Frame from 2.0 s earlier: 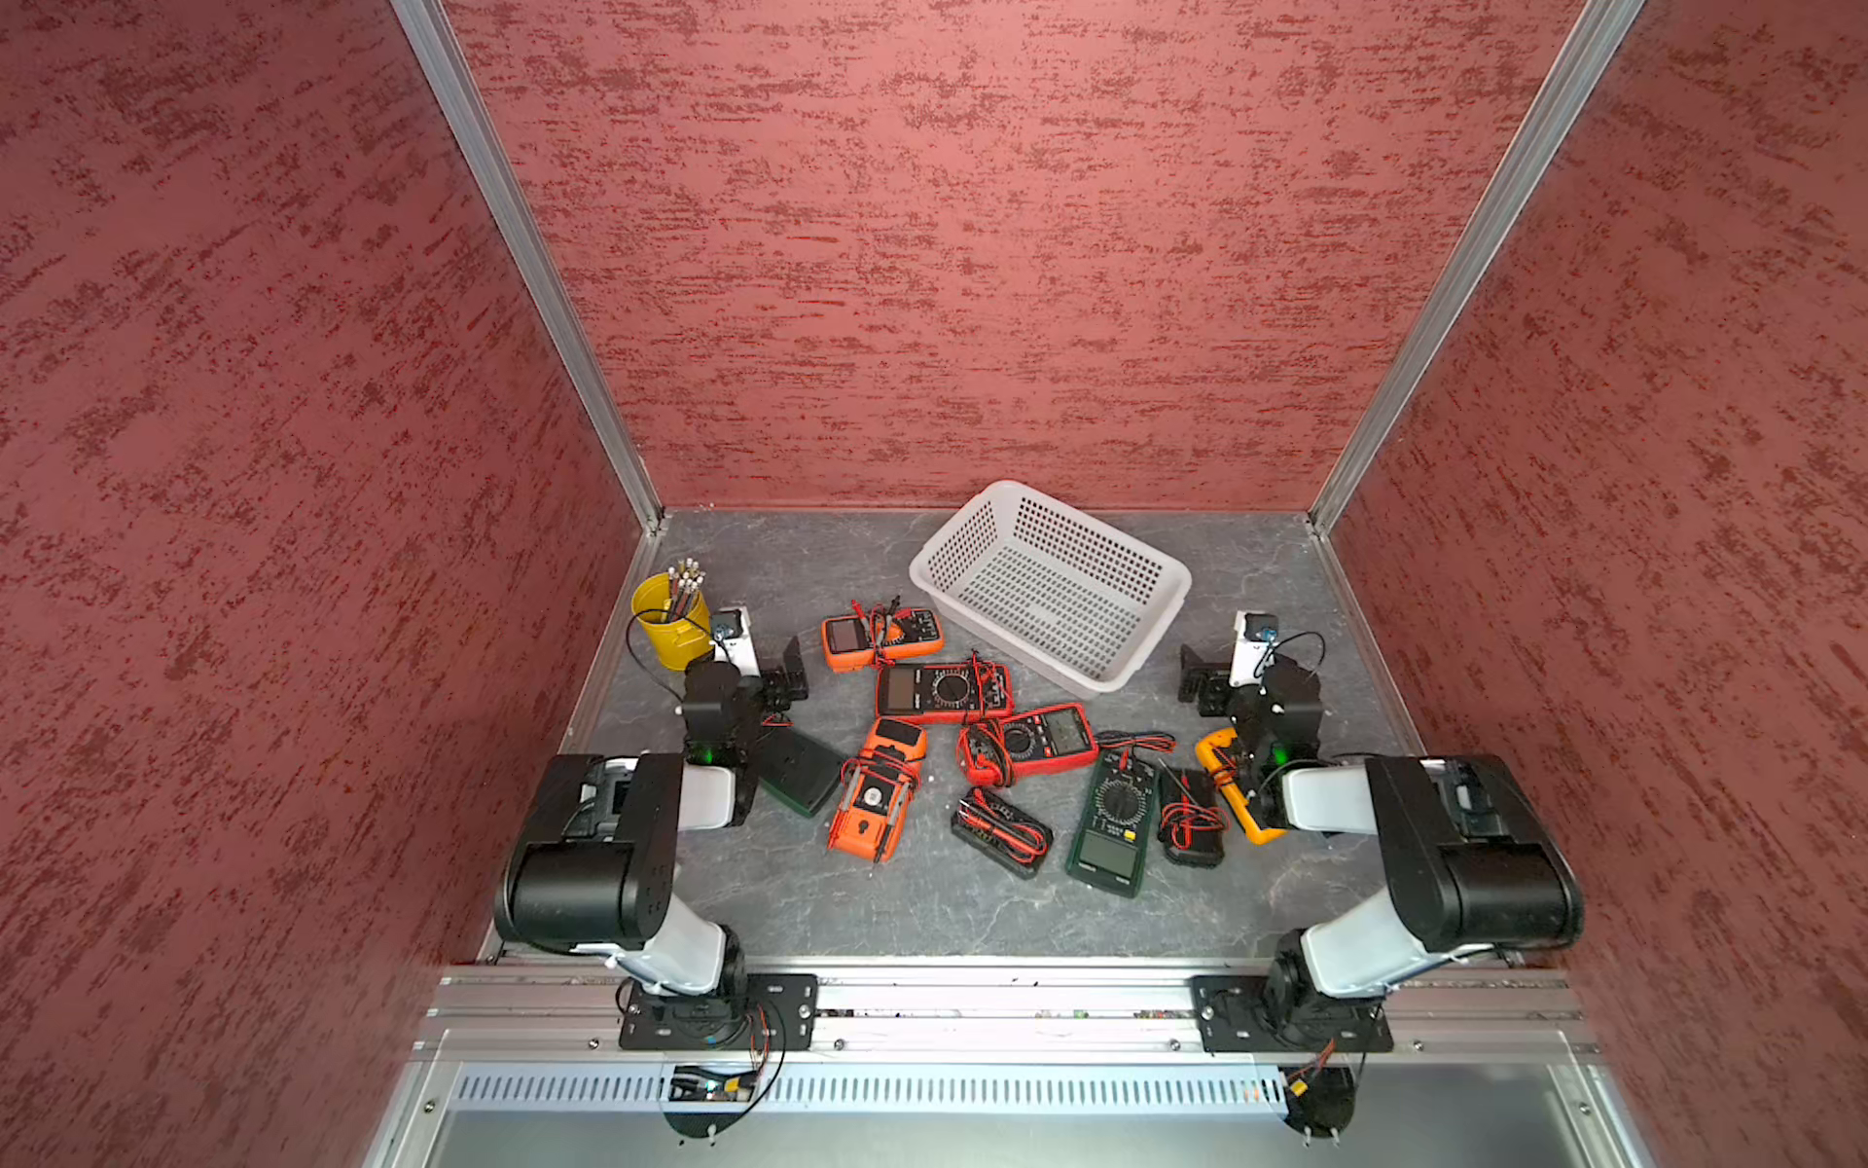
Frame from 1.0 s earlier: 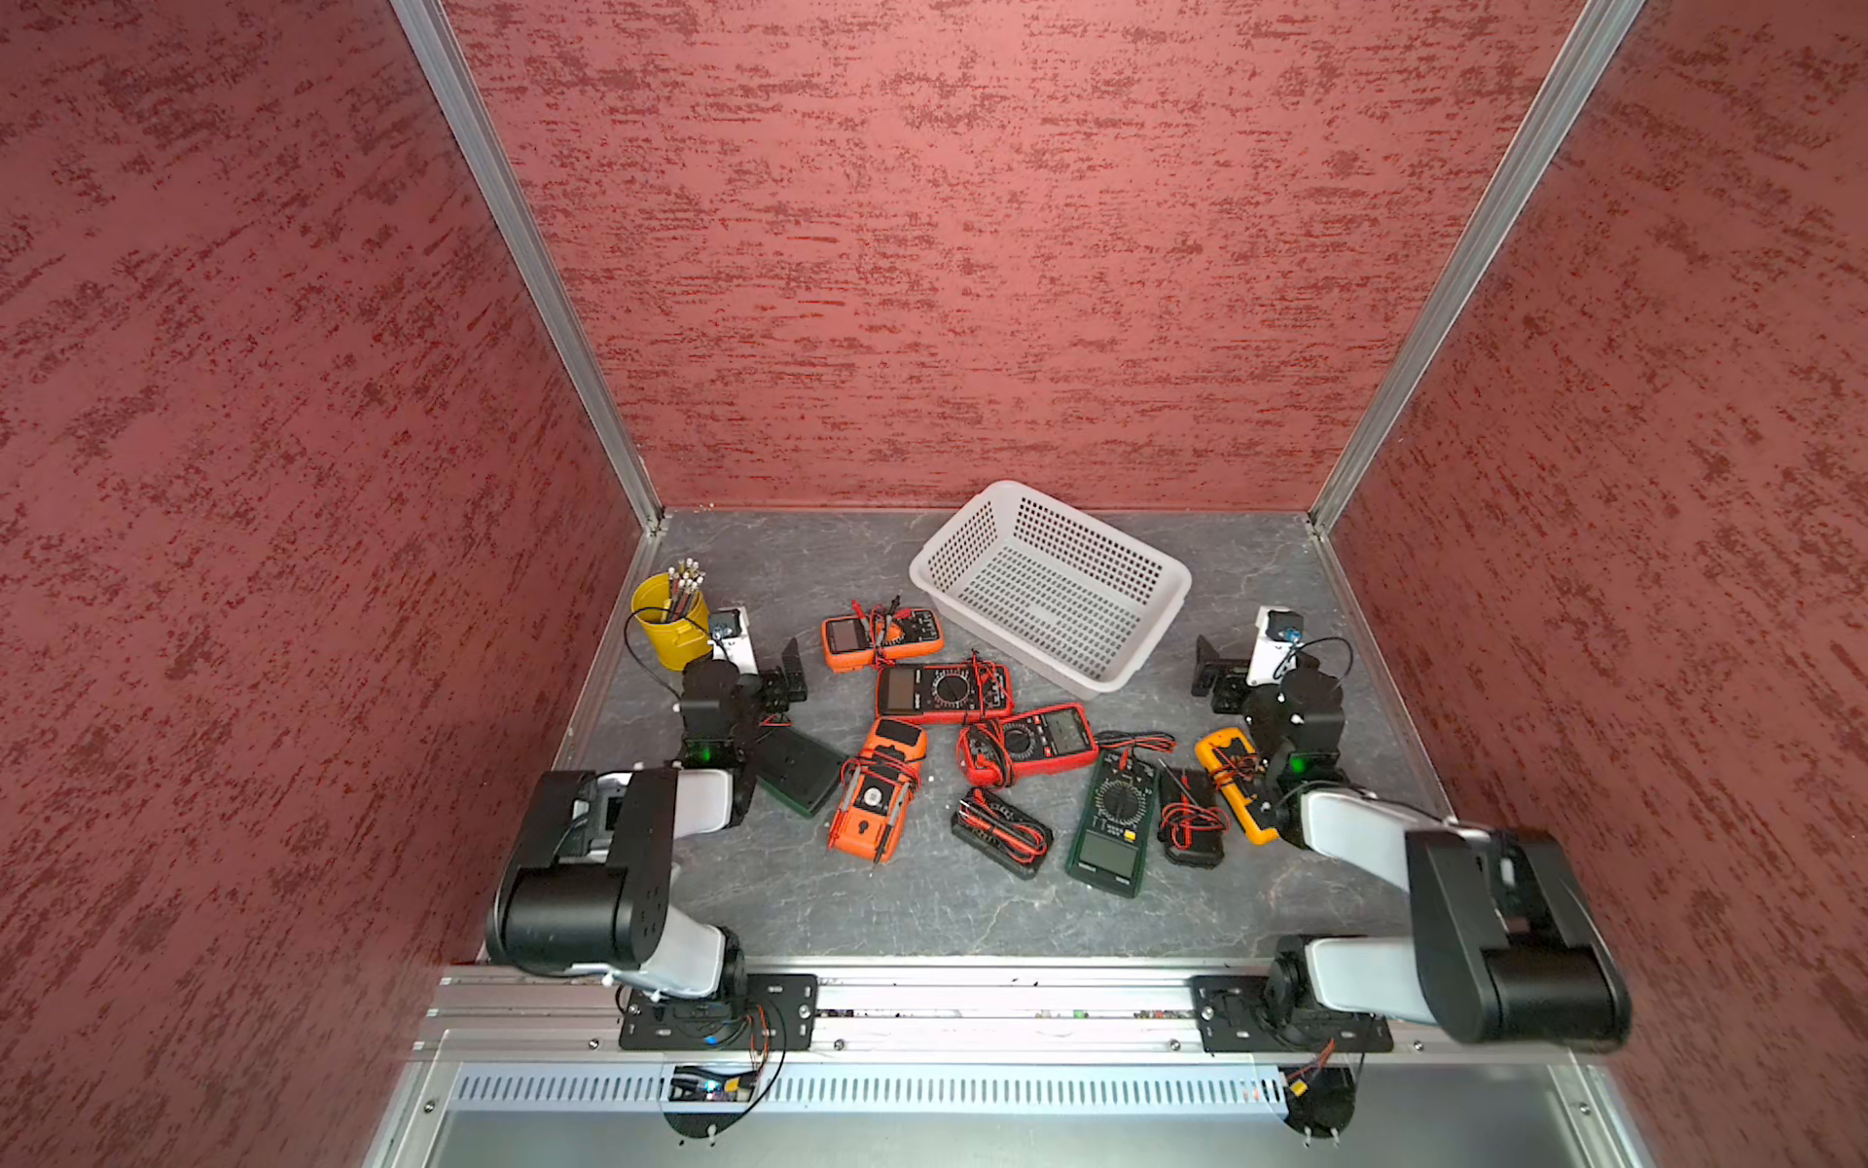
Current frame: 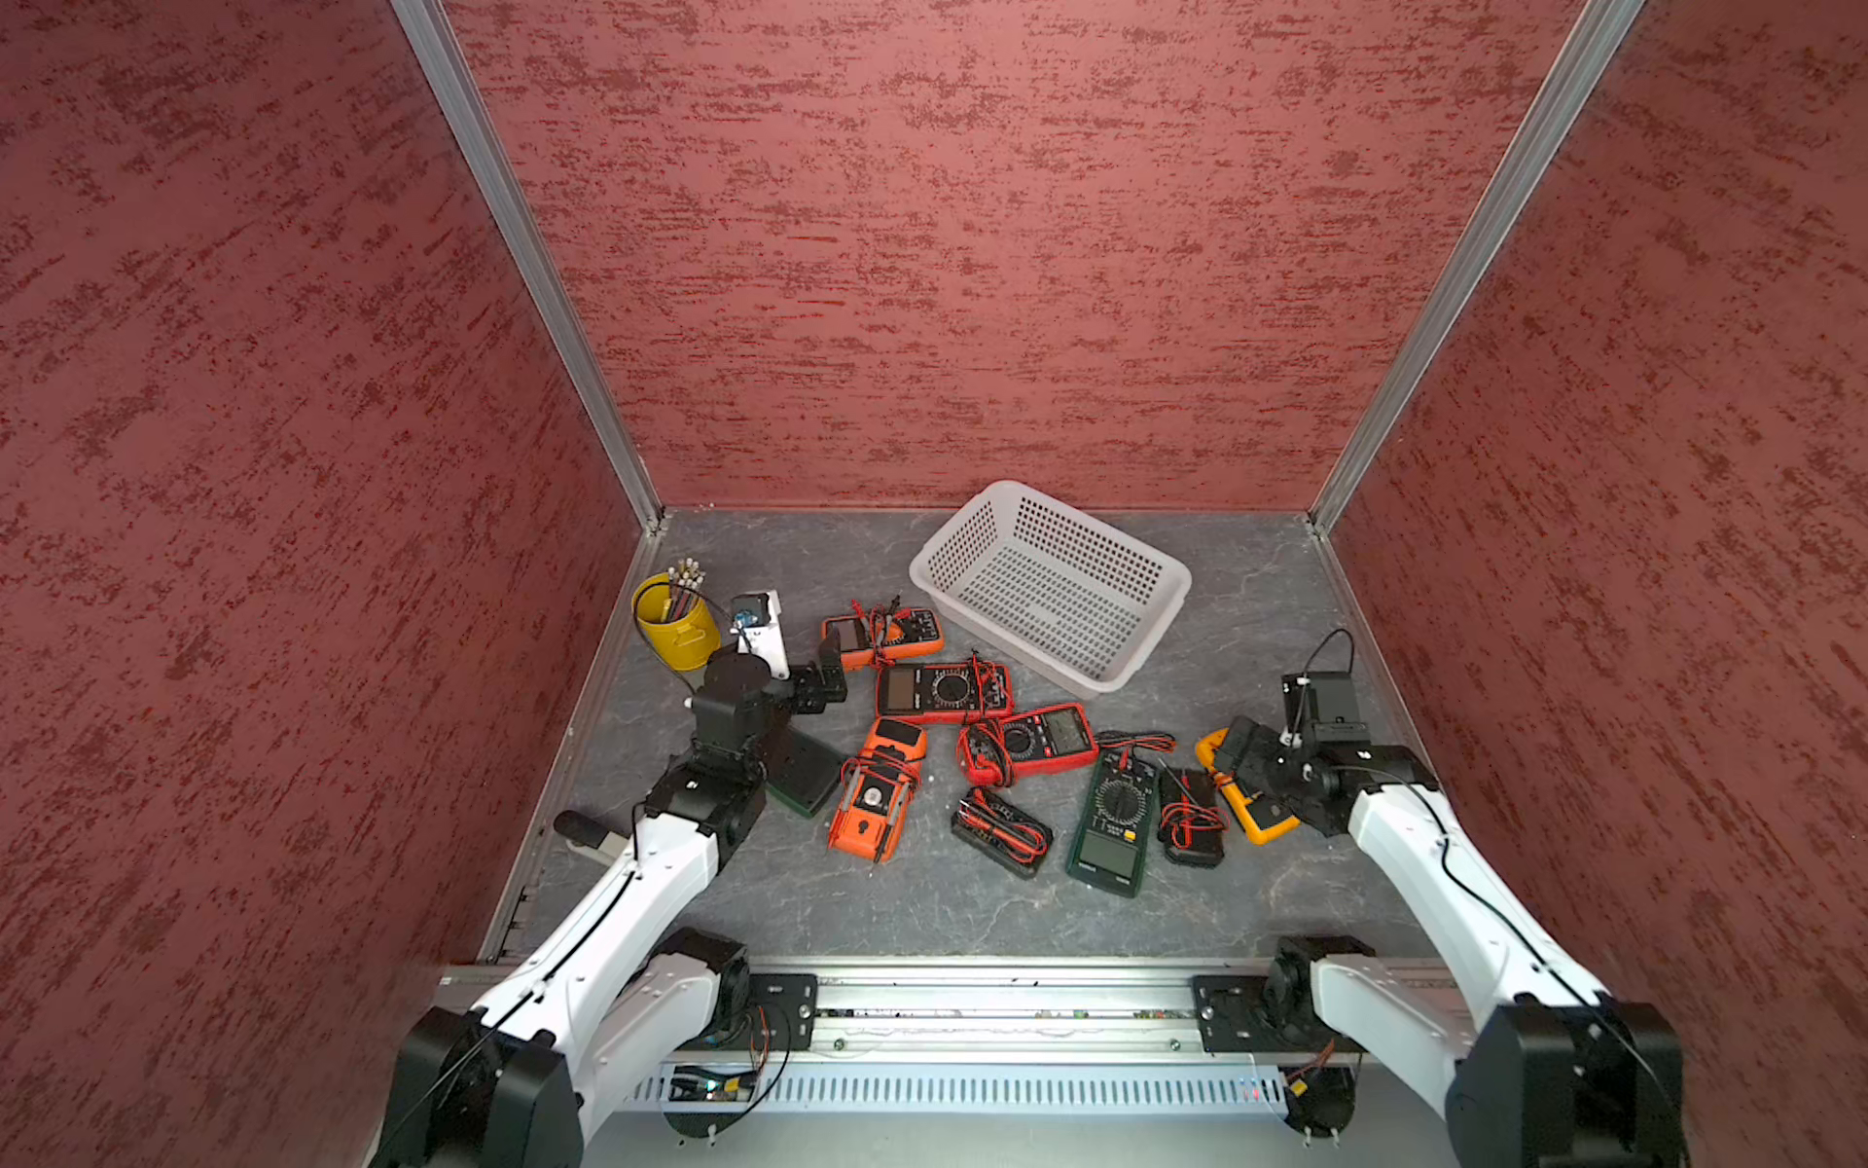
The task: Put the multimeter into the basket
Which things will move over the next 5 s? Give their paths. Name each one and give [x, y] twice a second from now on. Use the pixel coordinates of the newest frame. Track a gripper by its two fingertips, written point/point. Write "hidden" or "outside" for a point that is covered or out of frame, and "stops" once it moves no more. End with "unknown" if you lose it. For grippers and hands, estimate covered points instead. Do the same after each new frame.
yellow multimeter: [1246, 785] [1248, 781] [1246, 776] [1241, 771] [1224, 710] [1167, 590] [1109, 595] [1108, 614] [1107, 632] stops
robot's left gripper: [761, 636]/[836, 633] [758, 641]/[834, 637] [757, 641]/[832, 637] [753, 642]/[827, 635] [732, 646]/[805, 631] [728, 655]/[800, 636] [734, 657]/[806, 639] [741, 659]/[811, 641] [737, 672]/[806, 647] [777, 706]/[846, 685] [828, 767]/[902, 768]
robot's right gripper: [1222, 751]/[1292, 790] [1218, 766]/[1288, 805] [1216, 745]/[1285, 782] [1203, 755]/[1270, 788] [1207, 717]/[1255, 739] [1146, 566]/[1190, 590] [1063, 578]/[1105, 599] [1078, 616]/[1119, 635] [1079, 623]/[1137, 647] [1077, 596]/[1141, 618] [1148, 634]/[1222, 657]

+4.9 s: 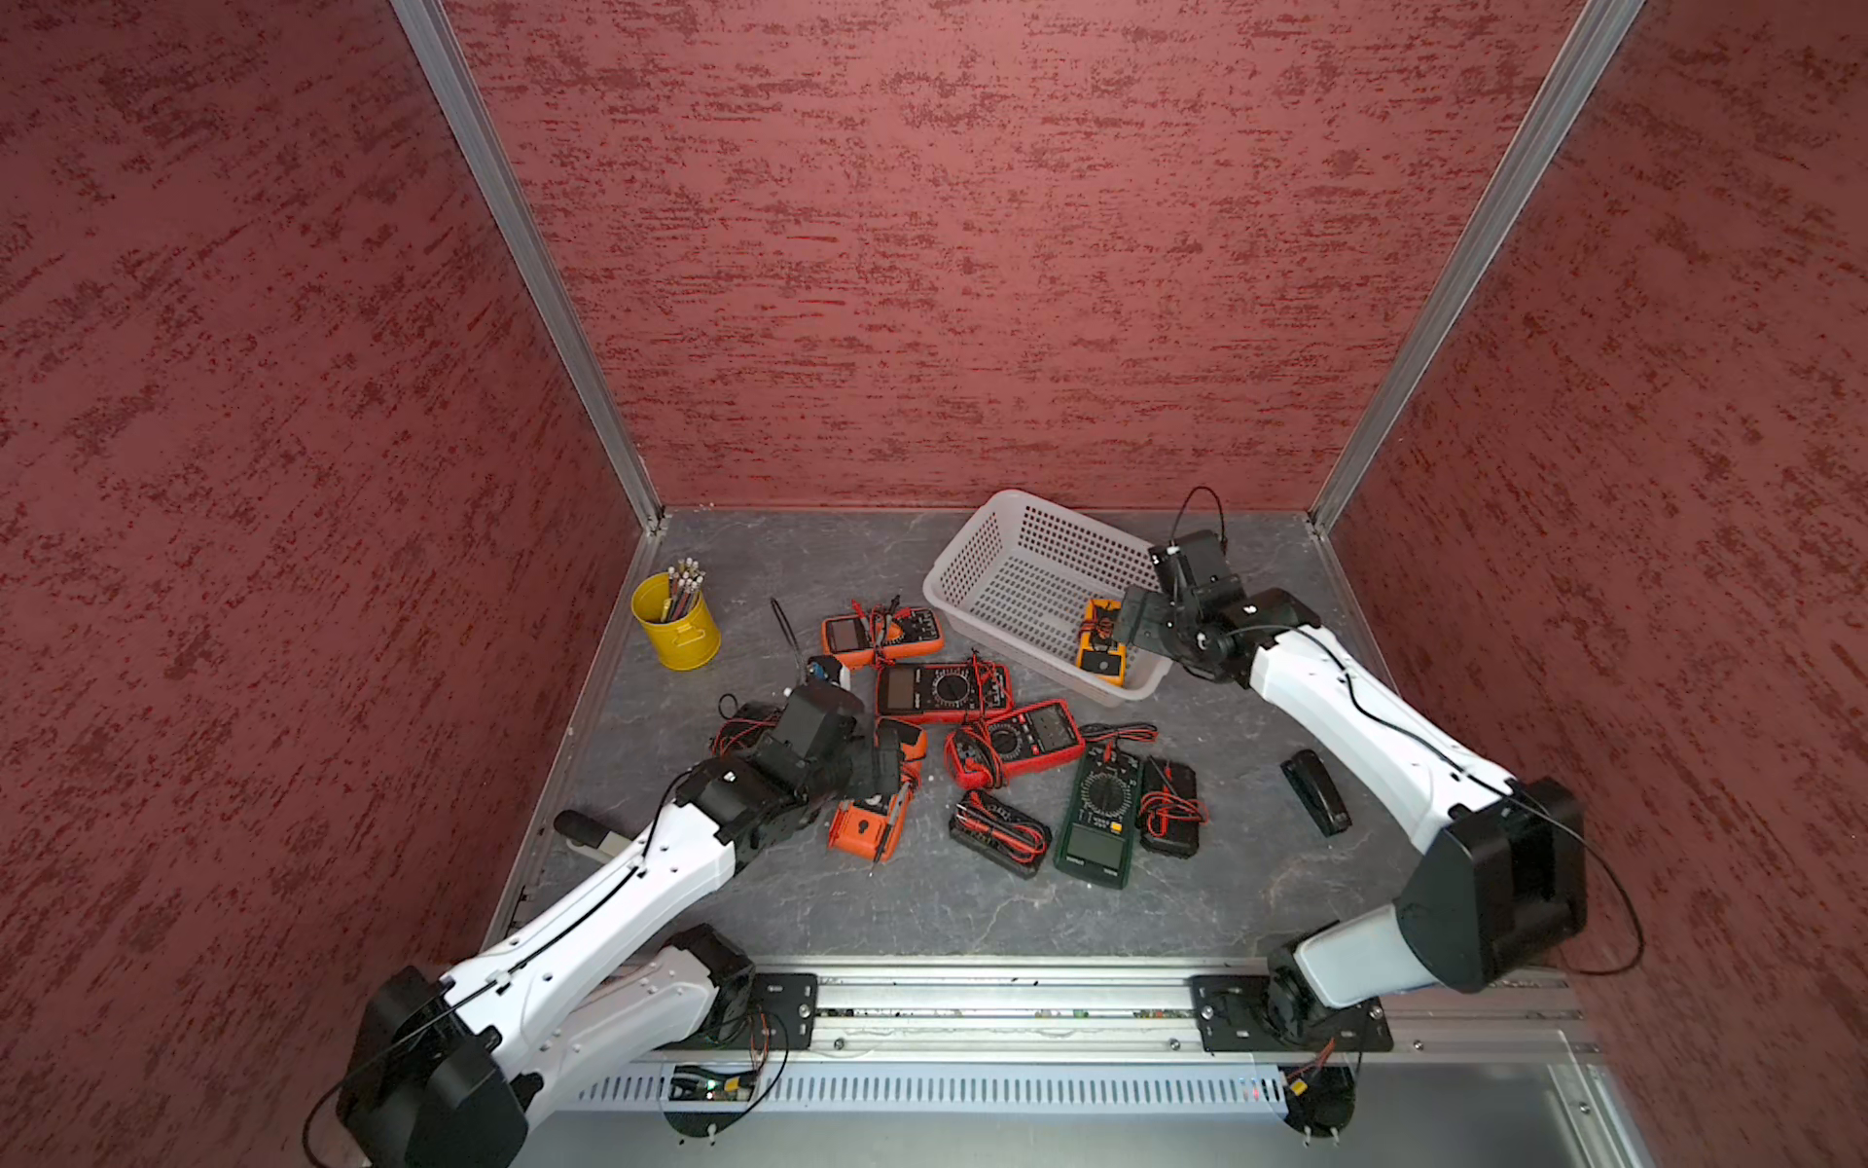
orange multimeter: [879, 788] [881, 790] [882, 791] [884, 791] [919, 661] [977, 604] [1038, 575] [1062, 596] [1065, 616] stops
robot's left gripper: [823, 751]/[897, 749] [833, 790]/[906, 795] [839, 803]/[910, 813] [848, 800]/[911, 812] [875, 683]/[943, 692] [974, 544]/[1034, 554] [1025, 567]/[1078, 575] [1035, 597]/[1088, 609] [1028, 614]/[1081, 627] [1037, 621]/[1097, 634] [1026, 575]/[1093, 584]
robot's right gripper: [1128, 618]/[1200, 641] [1195, 660]/[1273, 690] [1203, 671]/[1281, 702] [1211, 677]/[1289, 713] [1223, 677]/[1300, 715] [1200, 671]/[1274, 705] [1184, 669]/[1255, 702] [1182, 670]/[1253, 704] [1178, 671]/[1249, 705] stops

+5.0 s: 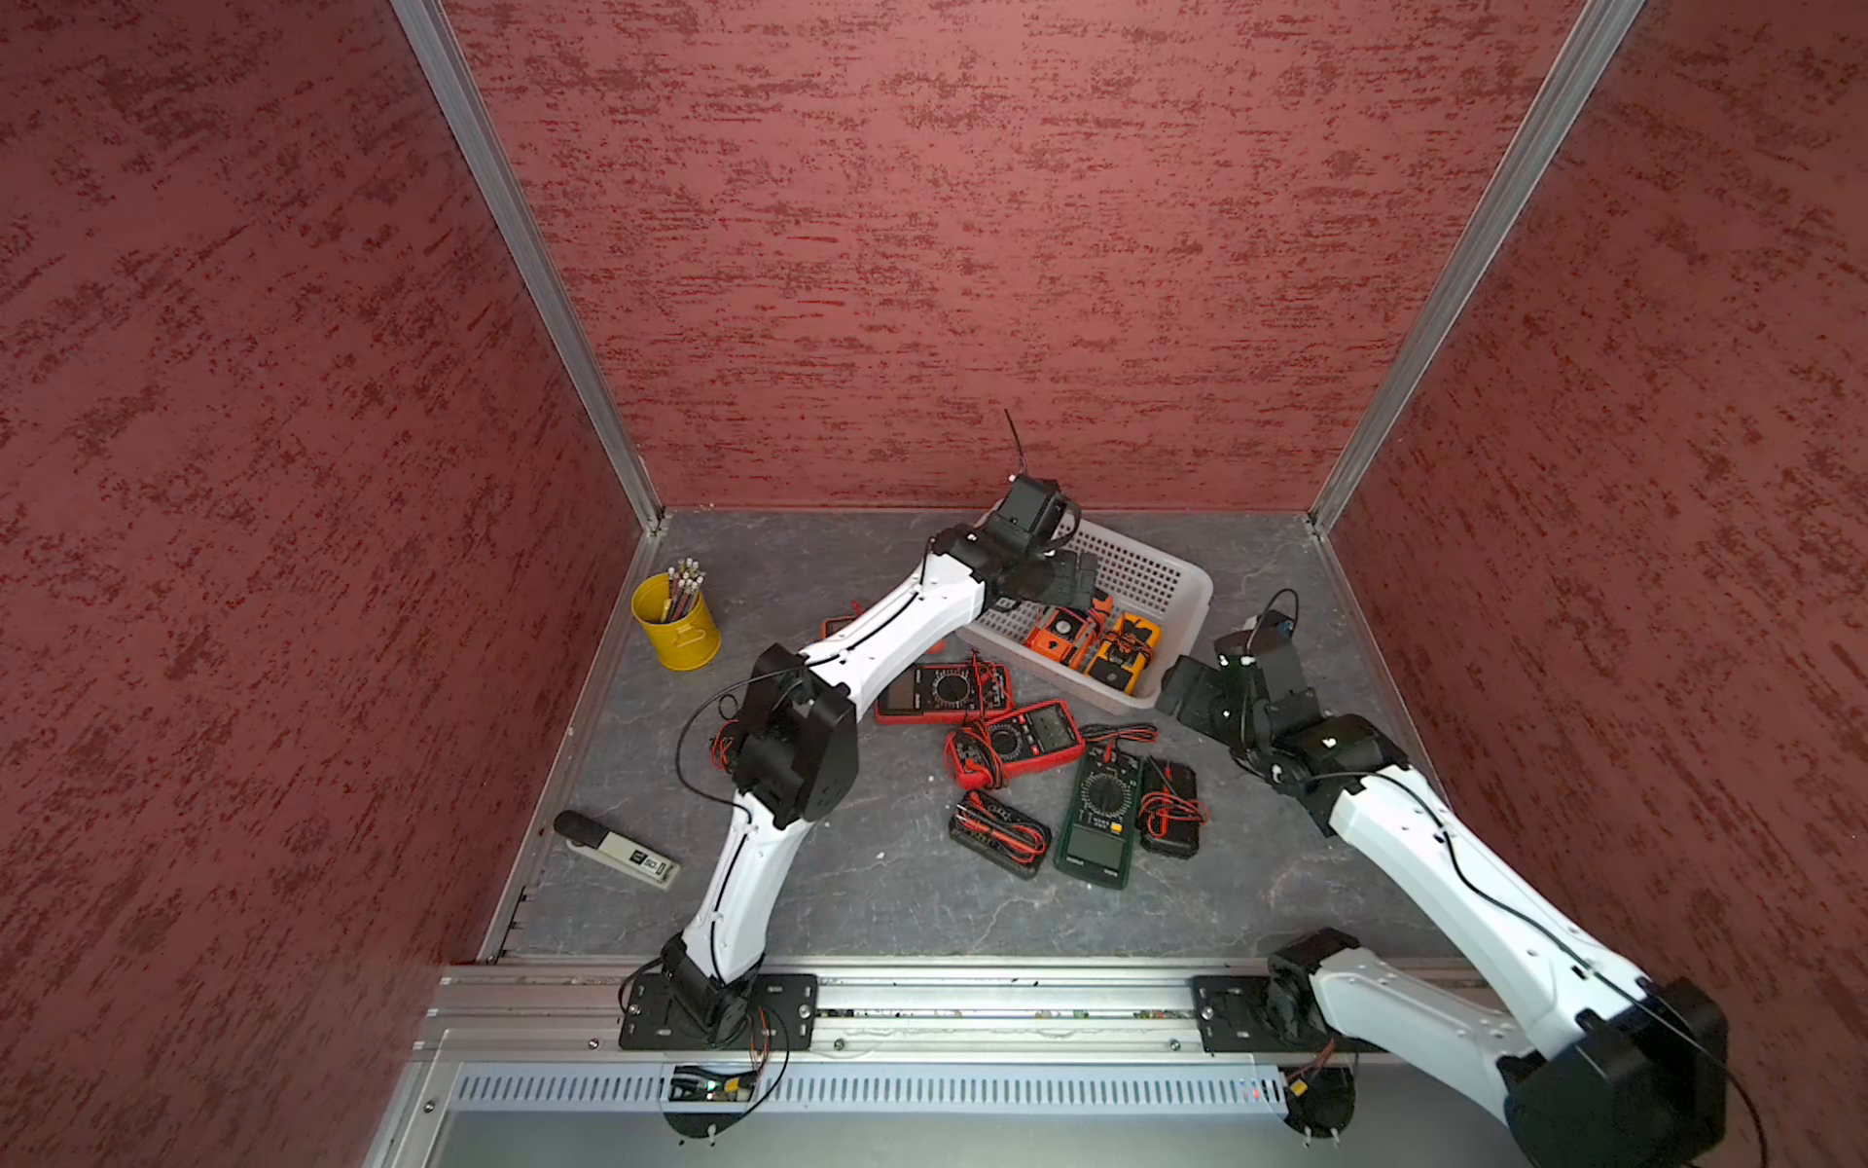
red multimeter: [1016, 742] [1016, 742] [1016, 742] [1013, 744] [1013, 749] [1013, 750] [1013, 750] [1007, 753] [972, 736] [923, 640] [986, 523]
robot's left gripper: [1026, 575]/[1093, 584] [969, 658]/[1026, 695] [999, 700]/[1039, 752] [1005, 711]/[1041, 768] [1004, 719]/[1034, 767] [997, 726]/[1025, 774] [995, 725]/[1024, 773] [989, 725]/[1018, 774] [949, 705]/[983, 756] [891, 620]/[944, 652] [958, 509]/[1012, 528]

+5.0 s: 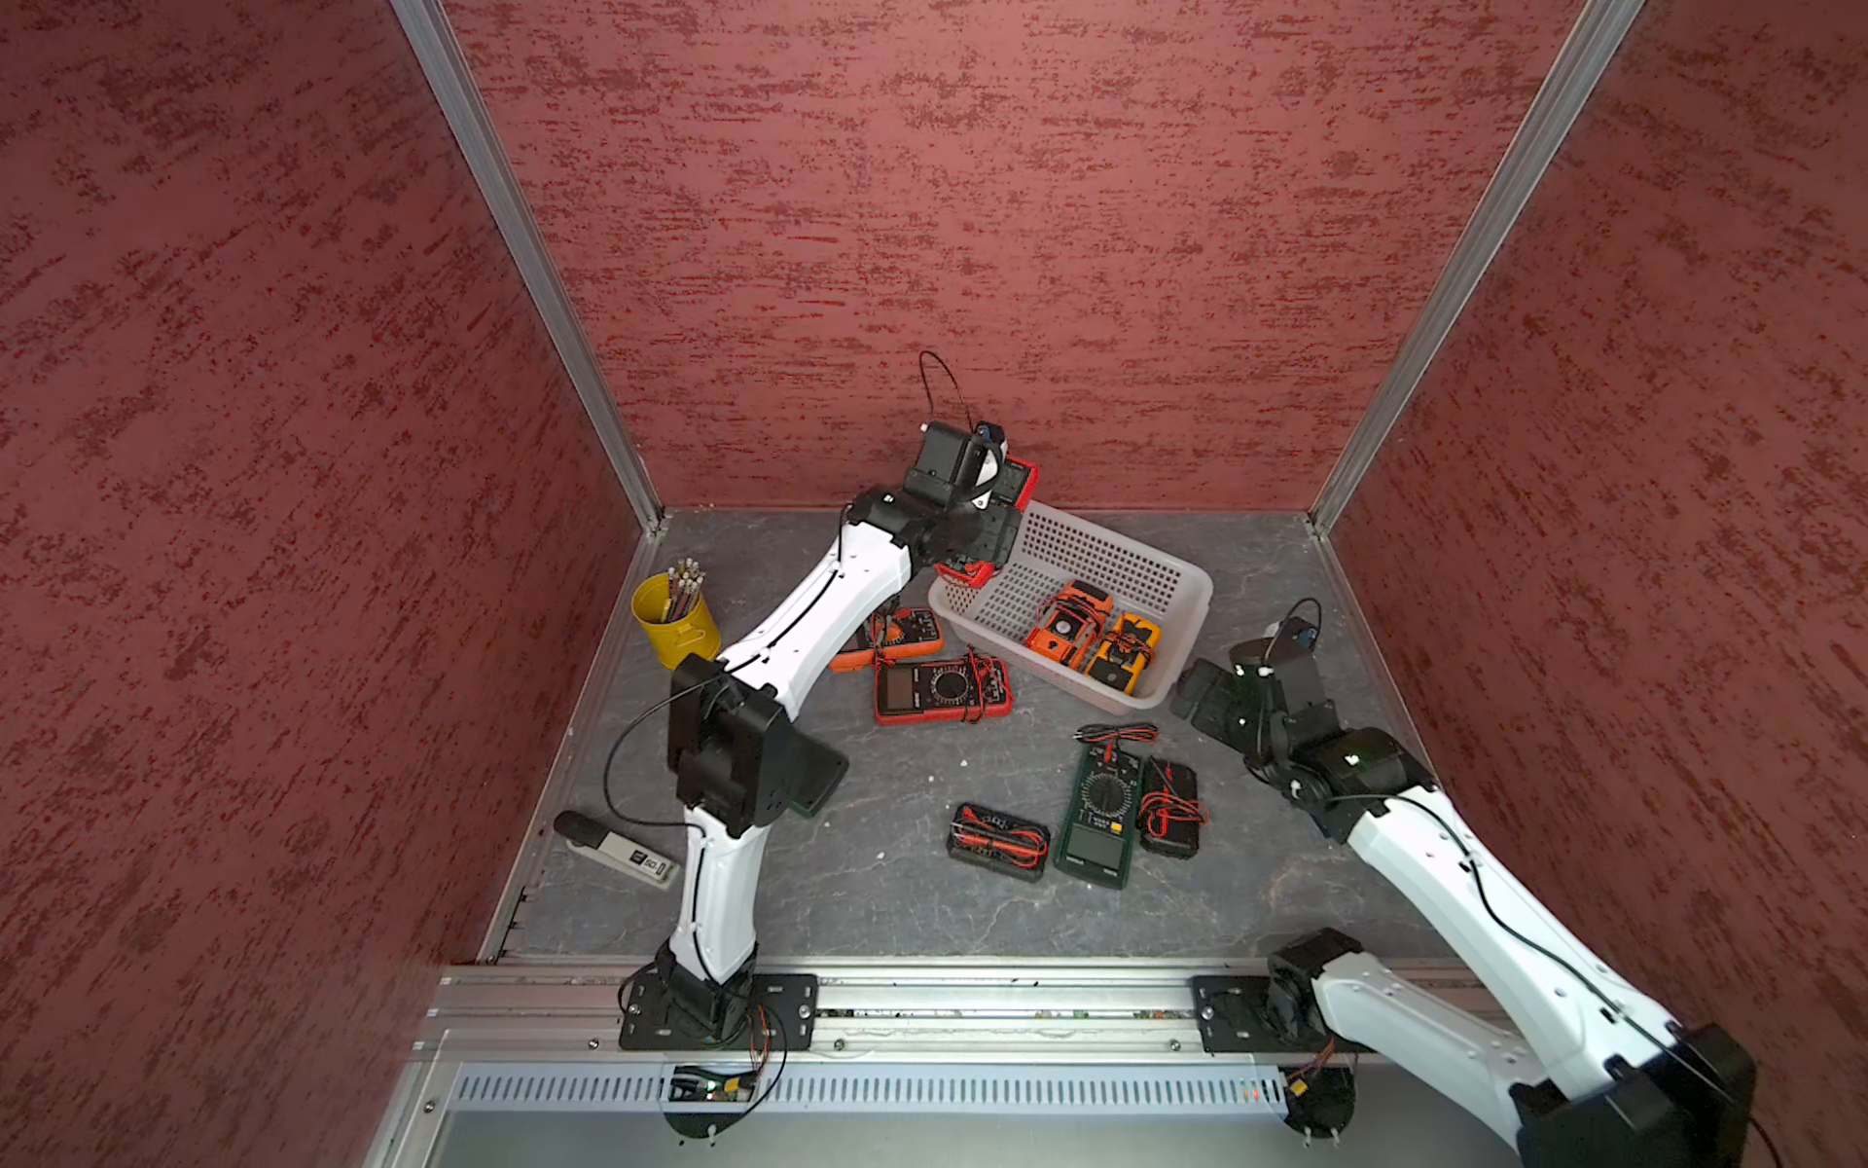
red multimeter: [986, 523] [1004, 560] [1018, 585] stops
robot's left gripper: [958, 509]/[1012, 528] [976, 553]/[1025, 569] [992, 575]/[1038, 596] [981, 581]/[1035, 606] [978, 566]/[1035, 592] [970, 575]/[1038, 604] [879, 659]/[952, 668] [847, 694]/[919, 693] stops
robot's right gripper: [1181, 679]/[1252, 714] [1179, 677]/[1249, 712] [1177, 674]/[1246, 710] [1172, 679]/[1242, 714] [1175, 693]/[1243, 727] [1161, 758]/[1220, 790] [1082, 824]/[1149, 851] [1056, 814]/[1126, 848] [1061, 812]/[1130, 844] [1057, 805]/[1122, 831] [1056, 808]/[1119, 829]

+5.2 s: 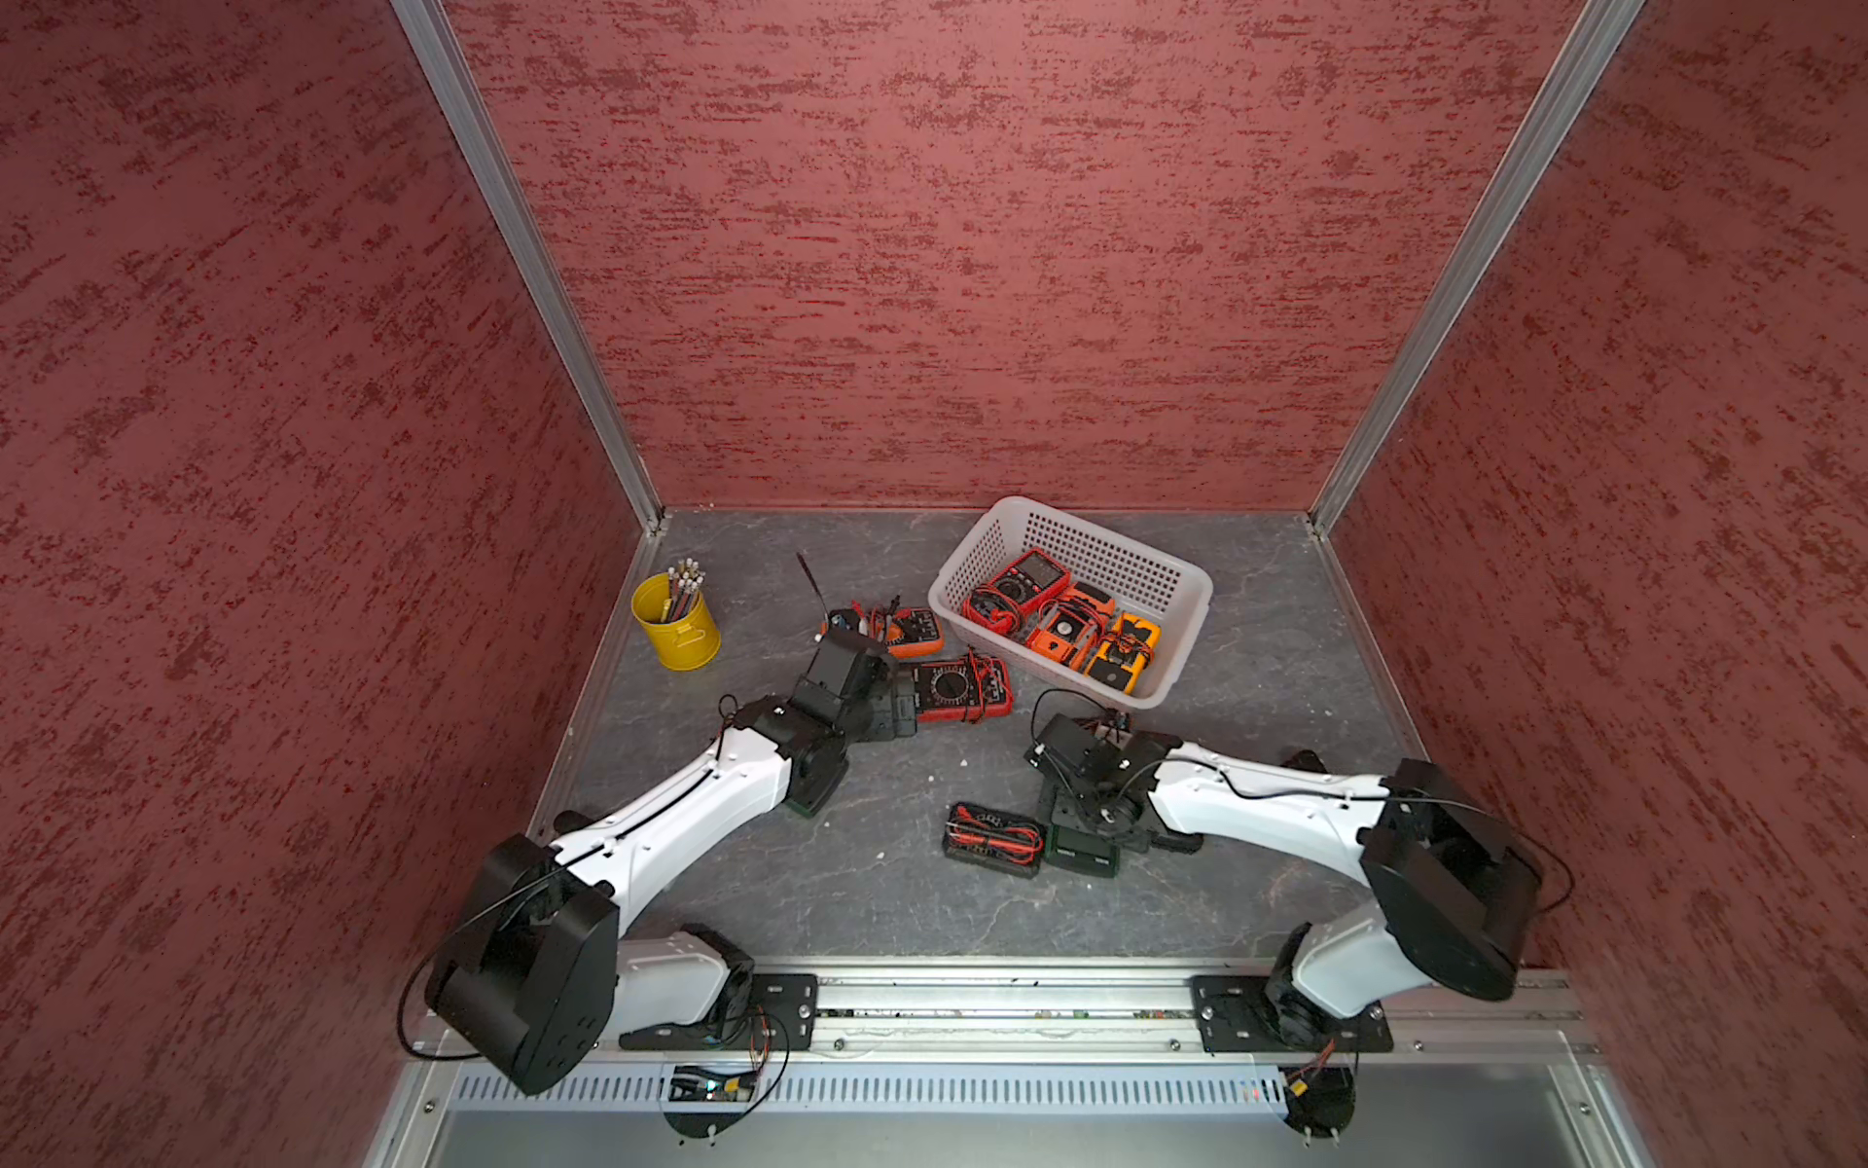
dark green multimeter: [1089, 803] [1098, 798] [1102, 727] [1110, 670] [1119, 632] stops
robot's left gripper: [836, 701]/[907, 697] [828, 700]/[899, 694] [816, 697]/[888, 685] [818, 698]/[889, 686] [823, 699]/[894, 689] [826, 700]/[896, 690] [826, 700]/[896, 690] [825, 702]/[896, 693] [848, 695]/[916, 699] [1007, 780]/[1042, 848] [998, 802]/[1016, 875]
robot's right gripper: [1051, 806]/[1115, 825] [1055, 806]/[1120, 821] [1054, 729]/[1121, 745] [1090, 626]/[1152, 653] [1100, 595]/[1158, 622] [1094, 627]/[1149, 652] [1097, 640]/[1151, 668] [1094, 635]/[1155, 667] [1122, 605]/[1189, 640] [1187, 643]/[1256, 685] [1216, 661]/[1287, 706]

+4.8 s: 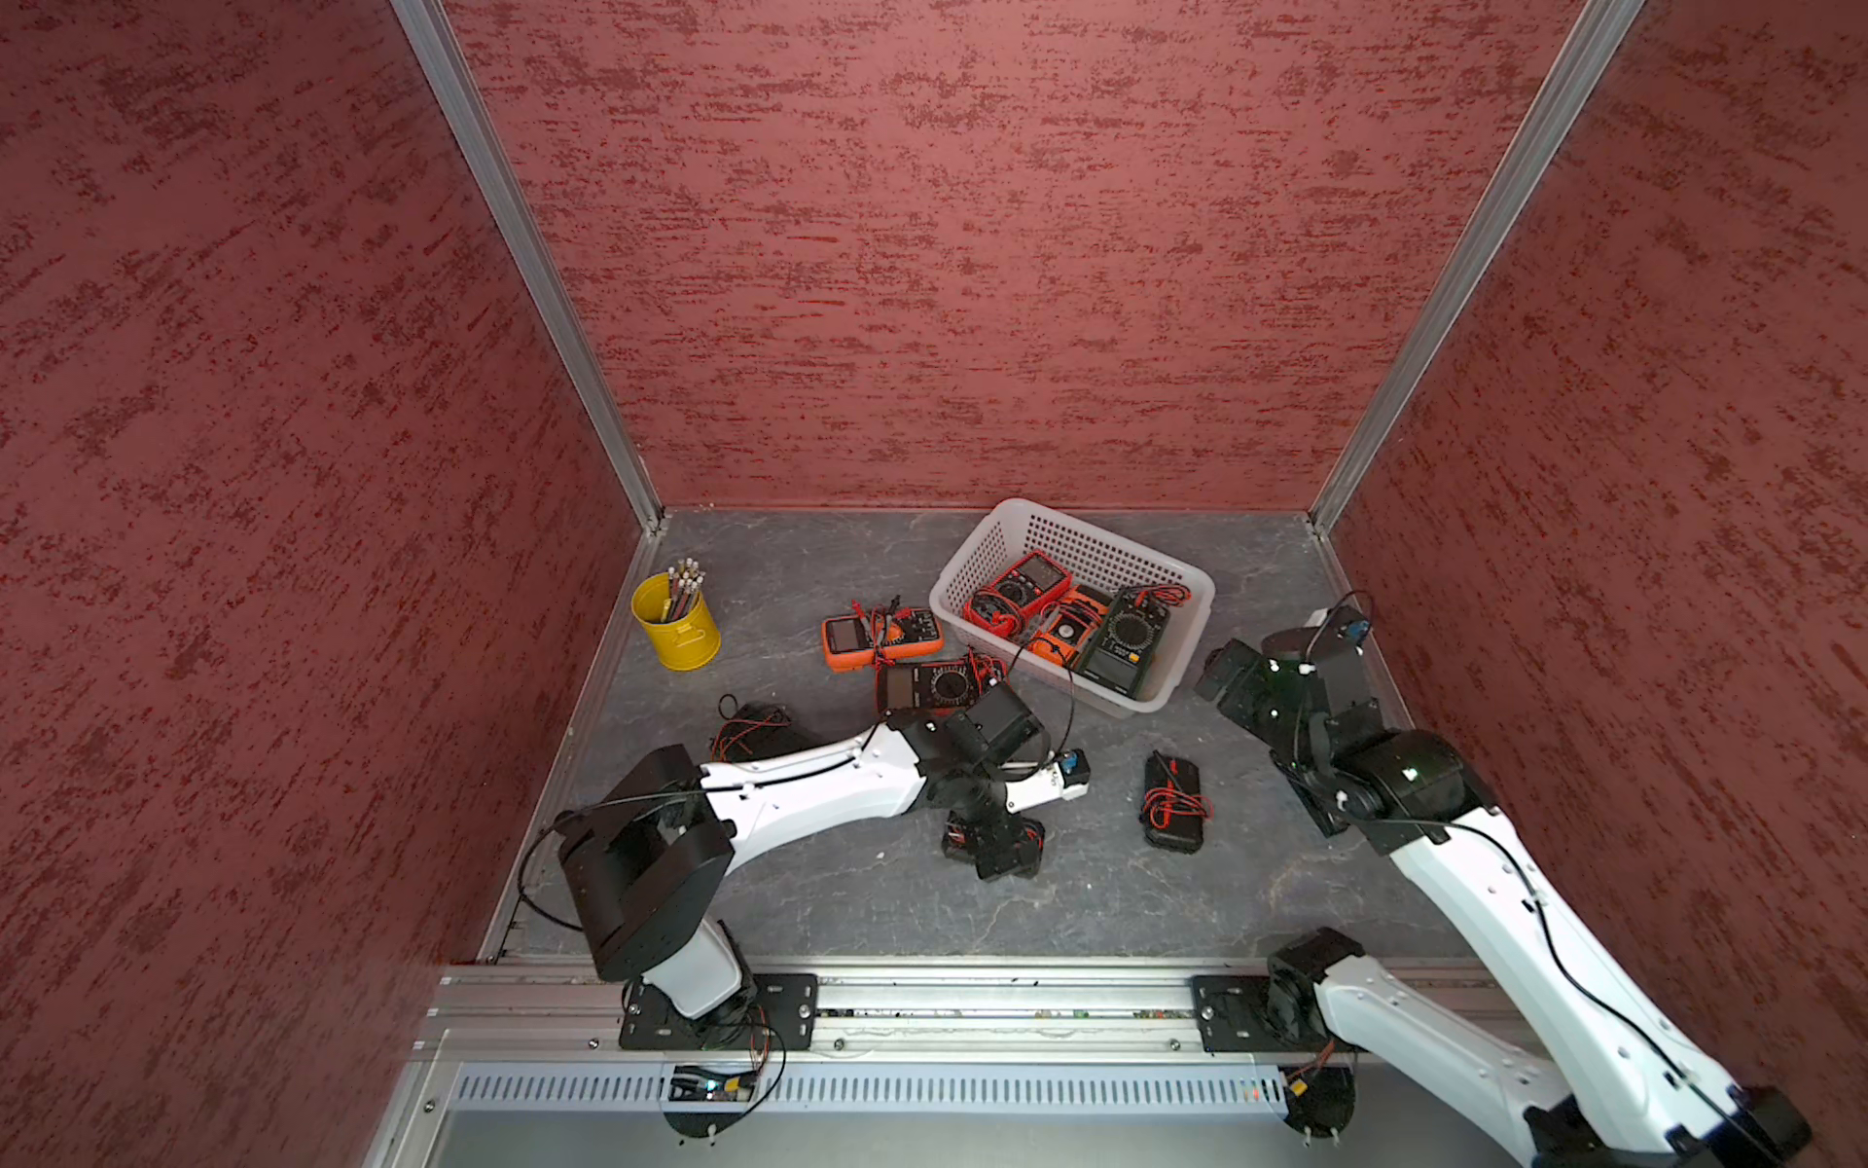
black multimeter wrapped in red leads: [992, 838] [992, 841] [990, 826] [980, 735] [1022, 593] [1054, 584] [1064, 608] stops
robot's left gripper: [1011, 795]/[1031, 870] [987, 800]/[1004, 872] [982, 807]/[996, 851] [962, 722]/[992, 761] [1001, 572]/[1046, 590] [1042, 570]/[1085, 582] [1045, 604]/[1087, 618] [1041, 622]/[1084, 638] [1035, 620]/[1094, 643] [1000, 585]/[1068, 604] [888, 601]/[957, 599]
robot's right gripper: [1212, 657]/[1283, 702] [1217, 661]/[1288, 706] [1218, 661]/[1289, 706] [1214, 671]/[1283, 717] [1204, 670]/[1274, 712] [1205, 677]/[1277, 717] [1203, 697]/[1273, 735] [1191, 730]/[1259, 764] [1168, 787]/[1232, 816] [1145, 803]/[1218, 830] [1134, 799]/[1206, 817]

